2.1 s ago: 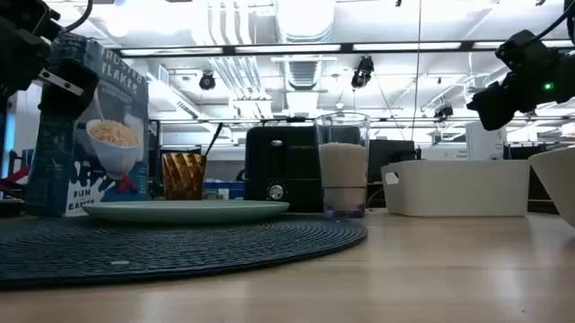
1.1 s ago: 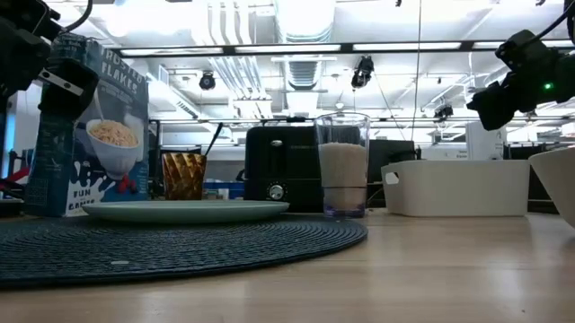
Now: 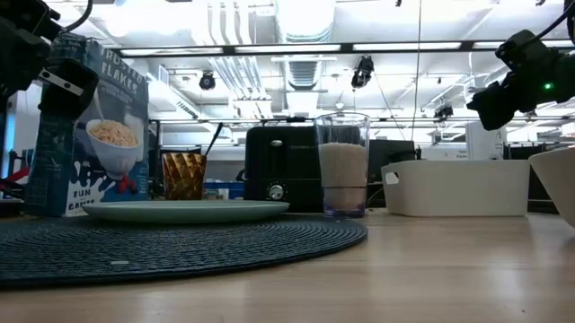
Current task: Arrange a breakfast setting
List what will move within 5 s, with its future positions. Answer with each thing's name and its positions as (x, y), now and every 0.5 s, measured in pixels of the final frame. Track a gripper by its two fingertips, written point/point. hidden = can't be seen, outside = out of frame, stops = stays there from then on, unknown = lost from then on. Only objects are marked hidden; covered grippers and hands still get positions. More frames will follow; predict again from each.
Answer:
robot's left gripper: outside outside outside outside (24, 15)/outside outside outside outside outside outside outside
robot's right gripper: (462, 125)/(465, 122) (462, 125)/(465, 122) (462, 125)/(465, 122) (462, 125)/(465, 122) (462, 125)/(465, 122) (462, 125)/(465, 122) (462, 125)/(465, 122) (460, 117)/(465, 117) (437, 68)/(440, 71) (424, 57)/(427, 59) (416, 53)/(420, 54)

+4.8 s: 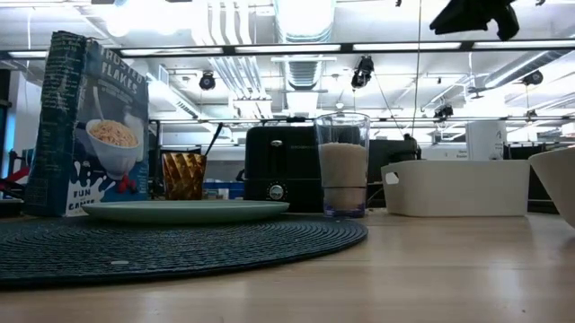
robot's left gripper: outside (194, 7)/(194, 4) outside (190, 8)/(189, 4) (195, 15)/(194, 11) (197, 18)/(196, 14) (197, 18)/(197, 15) (201, 17)/(201, 13) (208, 30)/(208, 26) (161, 23)/(161, 19) outside
robot's right gripper: (415, 53)/(419, 55) (413, 57)/(418, 58) (395, 60)/(399, 60) (392, 68)/(395, 69) (444, 99)/(446, 100) (446, 110)/(447, 110) (447, 109)/(445, 110) (466, 151)/(463, 149) (433, 132)/(430, 131) (421, 118)/(418, 117) (403, 131)/(401, 129)

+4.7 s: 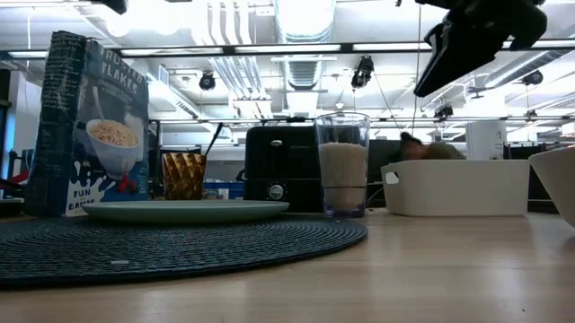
blue frosted flakes cereal box: (90, 128) (90, 128) (90, 128) (90, 128) (90, 128) (90, 128) (90, 128) (90, 128) (95, 129) (109, 132) (116, 134)
robot's left gripper: (119, 12)/(117, 8) outside outside (27, 124)/(32, 118) (40, 135)/(69, 114) (29, 111)/(56, 108) (15, 119)/(45, 120) (22, 129)/(67, 130) (47, 141)/(88, 148) (70, 142)/(110, 152) (85, 148)/(120, 154)
robot's right gripper: (410, 116)/(408, 115) (391, 113)/(389, 112) (374, 72)/(372, 72) (370, 69)/(369, 69) (370, 70)/(369, 70) (369, 71)/(368, 71) (368, 68)/(367, 68) (368, 68)/(367, 68) (366, 62)/(365, 63) stops

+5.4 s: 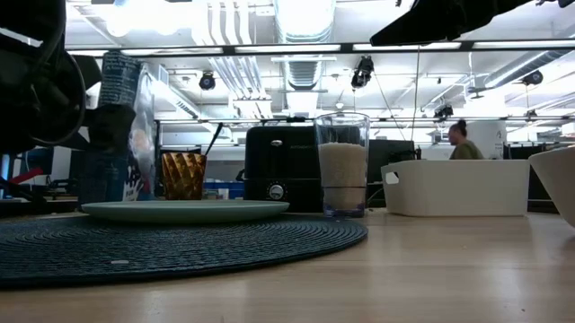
blue frosted flakes cereal box: (119, 134) (121, 134) (131, 135) (132, 136) (132, 136) (132, 136) (121, 135) stops
robot's left gripper: (90, 151)/(121, 155) (92, 154)/(118, 157) (106, 160)/(146, 158) (100, 154)/(138, 157) (102, 126)/(136, 123) (88, 118)/(116, 117) (75, 103)/(97, 101) (91, 130)/(114, 127) (96, 145)/(118, 146) (88, 144)/(120, 144) (87, 140)/(126, 144)
robot's right gripper: (366, 63)/(365, 63) (366, 63)/(365, 63) (366, 65)/(366, 65) (332, 66)/(332, 67) (251, 70)/(251, 70) (184, 92)/(184, 92) (136, 105)/(137, 105) (164, 99)/(164, 99) (235, 59)/(235, 59) (304, 42)/(304, 42) (319, 37)/(319, 37)

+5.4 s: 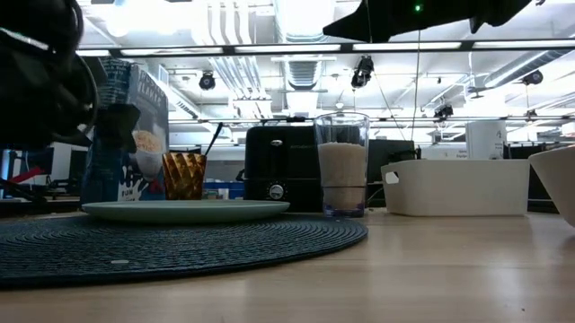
blue frosted flakes cereal box: (127, 136) (127, 136) (127, 137) (126, 138) (126, 138) (125, 136) (123, 131) (124, 106) (134, 83) (148, 67) (173, 42)
pale green plate: (185, 211) (185, 211) (188, 211) (191, 208) (194, 210) stops
robot's left gripper: (90, 147)/(132, 153) (82, 156)/(127, 167) (91, 170)/(134, 178) (94, 176)/(132, 180) (99, 177)/(129, 180) (102, 176)/(131, 178) (99, 170)/(127, 172) (99, 139)/(126, 143) (118, 104)/(142, 106) (119, 95)/(143, 96) (133, 66)/(152, 71)
robot's right gripper: (320, 47)/(320, 47) (320, 50)/(320, 50) (321, 56)/(321, 56) stops

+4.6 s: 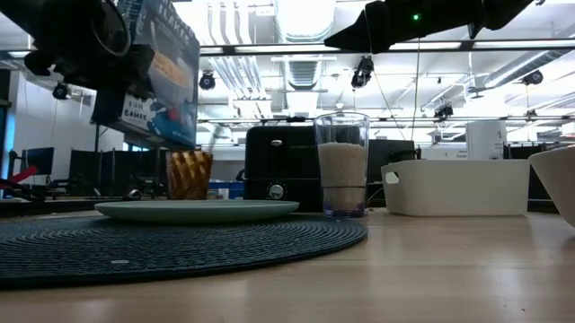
blue frosted flakes cereal box: (148, 66) (179, 36) (228, 6) (288, 0) (355, 0) (395, 0) (431, 0) (440, 0) (466, 0) (493, 0) (509, 0)
robot's left gripper: (120, 93)/(144, 94) (140, 52)/(158, 57) outside outside outside outside outside outside outside outside outside
robot's right gripper: (321, 57)/(321, 57) (329, 53)/(329, 53) outside outside outside outside outside outside outside outside outside

